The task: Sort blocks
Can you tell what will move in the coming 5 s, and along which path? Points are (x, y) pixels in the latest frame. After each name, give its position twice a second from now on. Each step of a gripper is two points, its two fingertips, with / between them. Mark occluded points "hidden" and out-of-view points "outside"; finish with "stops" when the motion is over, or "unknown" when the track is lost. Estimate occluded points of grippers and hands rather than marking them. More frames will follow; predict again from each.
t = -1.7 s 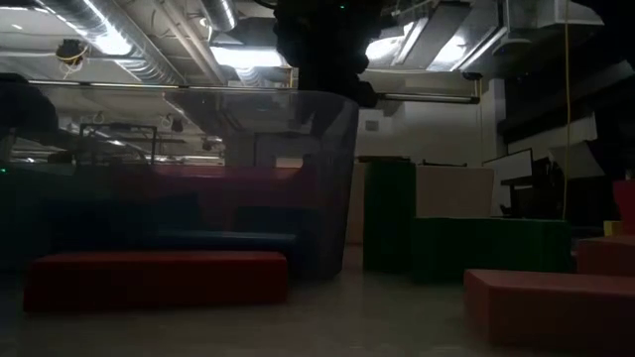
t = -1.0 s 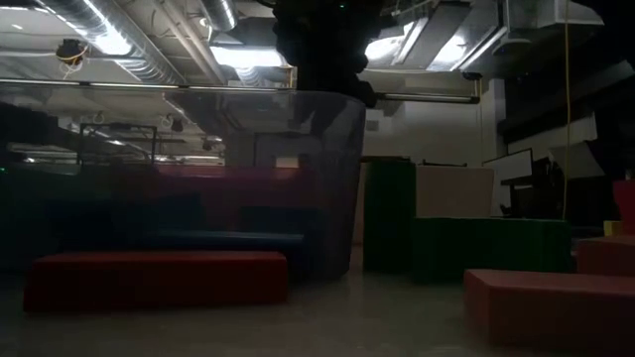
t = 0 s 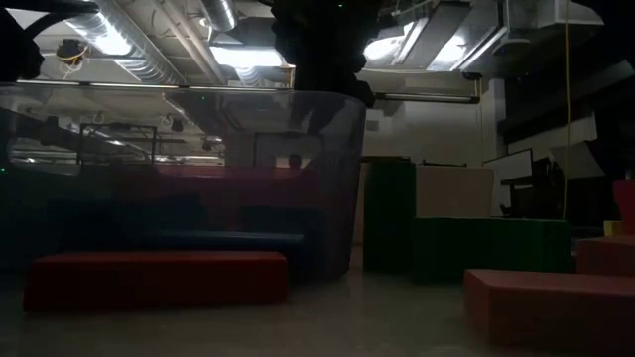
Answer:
green block: (389, 217) (389, 217) (389, 217) (389, 217) (389, 217) (389, 217) (389, 217) (383, 184) (373, 128) (365, 83) hidden
long green block: (492, 250) (492, 250) (492, 250) (492, 250) (492, 250) (492, 250) (492, 250) (504, 251) (523, 253) (538, 255) (538, 255)
robot's left gripper: outside outside outside (143, 43)/(141, 38) (231, 102)/(233, 103) (239, 157)/(240, 162) (239, 143)/(241, 149) (233, 72)/(236, 72) (193, 10)/(195, 1) (174, 16)/(172, 4) outside
robot's right gripper: (295, 112)/(310, 126) (325, 107)/(338, 124) (433, 82)/(432, 105) (452, 44)/(450, 77) (426, 36)/(438, 84) (397, 125)/(411, 148) (370, 169)/(387, 172) (374, 190)/(384, 192) (397, 147)/(407, 168) (305, 32)/(319, 62) outside/(142, 10)

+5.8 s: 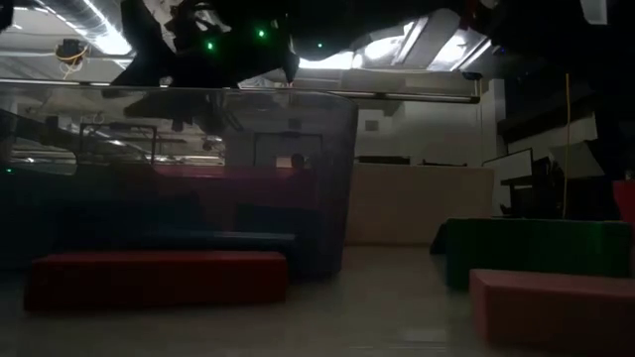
robot's left gripper: outside outside outside outside outside outside outside outside outside outside (23, 70)/(1, 66)
robot's right gripper: (107, 85)/(127, 102) outside/(121, 13) outside outside outside outside outside outside outside outside outside

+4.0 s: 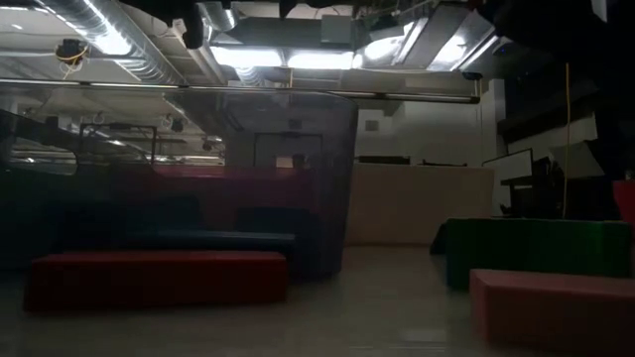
dark blue block: (449, 240) (449, 240) (449, 240) (449, 240) (449, 240) (449, 240) (449, 240) (449, 240) (448, 241) (438, 240) (432, 240)
robot's left gripper: outside outside (23, 70)/(1, 66) (119, 93)/(120, 98) (116, 123)/(118, 130) (120, 144)/(118, 154) (139, 152)/(136, 159) stops
robot's right gripper: outside outside outside (370, 14)/(386, 32) (407, 60)/(418, 73) (454, 86)/(455, 96) (498, 153)/(501, 157) (458, 196)/(466, 199) (450, 229)/(460, 228) (441, 231)/(444, 230) (444, 233)/(446, 233)

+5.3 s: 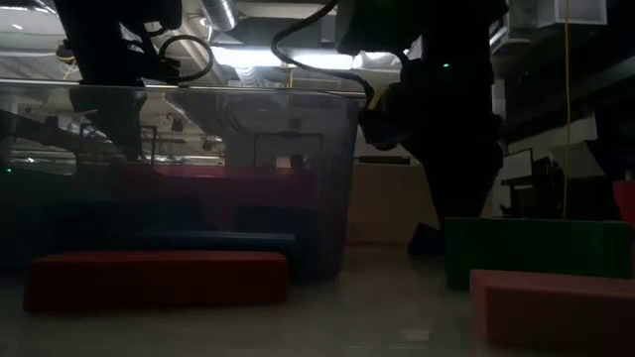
dark blue block: (432, 240) (432, 240) (432, 240) (432, 240) (432, 240) (428, 240) (434, 242) (432, 242) (419, 207) (379, 101) (302, 28)
robot's right gripper: (449, 234)/(461, 235) (520, 232)/(532, 230) (458, 196)/(473, 200) (436, 225)/(451, 223) (424, 234)/(438, 229) (425, 234)/(435, 233) (439, 238)/(450, 240) (436, 239)/(448, 241) (412, 210)/(424, 215) (341, 79)/(359, 98) outside/(250, 11)

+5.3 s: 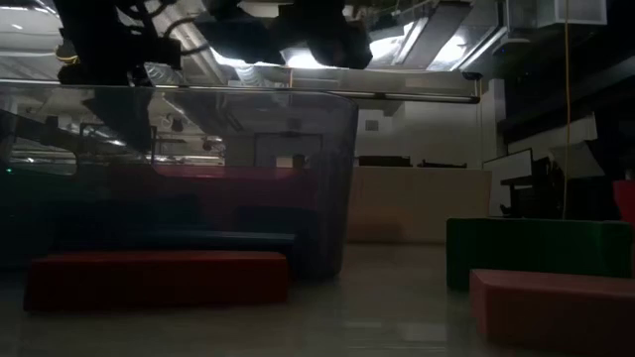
long green block: (538, 255) (538, 255) (538, 255) (538, 255) (542, 254) (549, 252) (501, 173) (364, 36) (210, 42) hidden hidden
dark blue block: (241, 40) (211, 203) (225, 209) stops
robot's left gripper: (150, 149)/(145, 153) (172, 104)/(165, 94) (170, 70)/(156, 50) (167, 68)/(152, 49) (167, 68)/(153, 49) (167, 68)/(153, 49) (168, 59)/(152, 40) outside outside outside outside
robot's right gripper: (215, 2)/(245, 46) outside/(255, 52) outside (525, 90)/(530, 131) (533, 209)/(540, 219) (535, 247)/(541, 246) (480, 180)/(485, 183) (403, 4)/(406, 9) outside/(153, 5) (128, 115)/(132, 119) (125, 103)/(144, 126)

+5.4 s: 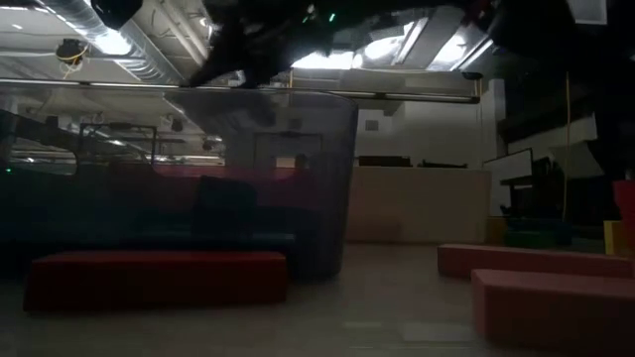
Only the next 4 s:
long pink block: (534, 266) (534, 266) (534, 266) (534, 266) (534, 266) (533, 266) (543, 250) (591, 177) (617, 121)
robot's left gripper: outside (174, 25)/outside (190, 26)/outside (190, 26)/outside (190, 26)/(174, 0) (189, 26)/(174, 0) (189, 26)/(174, 0) (190, 26)/(174, 0) (230, 16)/outside
robot's right gripper: (180, 78)/(193, 101) (305, 1)/(317, 28) outside (470, 37)/(488, 63) (520, 173)/(525, 176) (551, 247)/(546, 232) (568, 291)/(557, 274) (623, 154)/(607, 151) outside

